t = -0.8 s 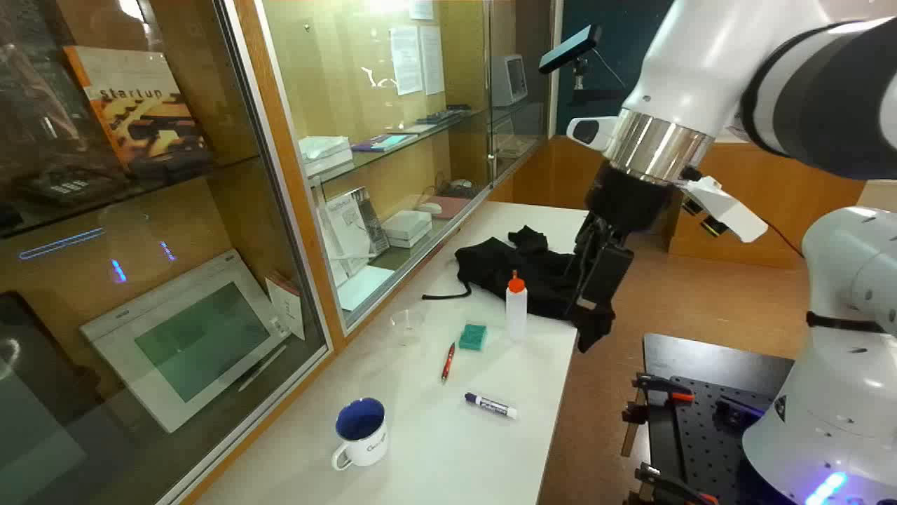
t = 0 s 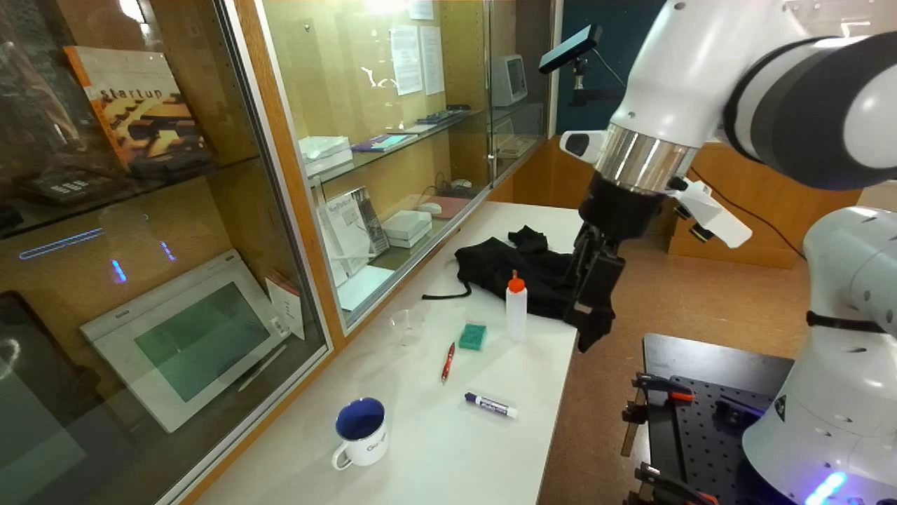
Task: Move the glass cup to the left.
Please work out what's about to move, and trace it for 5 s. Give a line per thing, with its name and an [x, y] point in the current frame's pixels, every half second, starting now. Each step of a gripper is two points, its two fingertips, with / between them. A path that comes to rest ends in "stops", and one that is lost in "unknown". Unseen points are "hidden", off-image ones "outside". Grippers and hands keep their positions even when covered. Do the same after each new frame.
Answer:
gripper: [567, 283]/[569, 320] [535, 233]/[533, 258] [492, 225]/[488, 249] [484, 232]/[472, 252] [438, 255]/[420, 271] [414, 272]/[397, 290] [405, 293]/[389, 312] [405, 312]/[389, 331] [403, 325]/[386, 345] [398, 334]/[390, 342] [392, 328]/[390, 330]

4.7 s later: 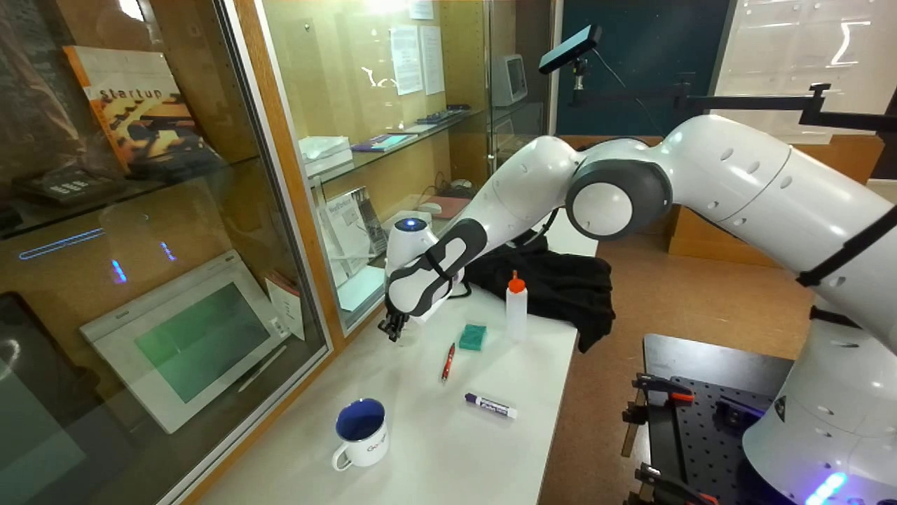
clear glass cup: [406, 328] [403, 319] [401, 312] [414, 321] [431, 340] [441, 380] [439, 436] [437, 471] [434, 480] stops
gripper: [396, 335]/[393, 339] [389, 325]/[388, 326] [390, 312]/[388, 313] [400, 326]/[399, 328] [417, 329]/[416, 331] [434, 385]/[433, 388] [433, 447]/[434, 450] [435, 483]/[436, 486] [432, 490]/[433, 498] [424, 479]/outside [415, 454]/outside

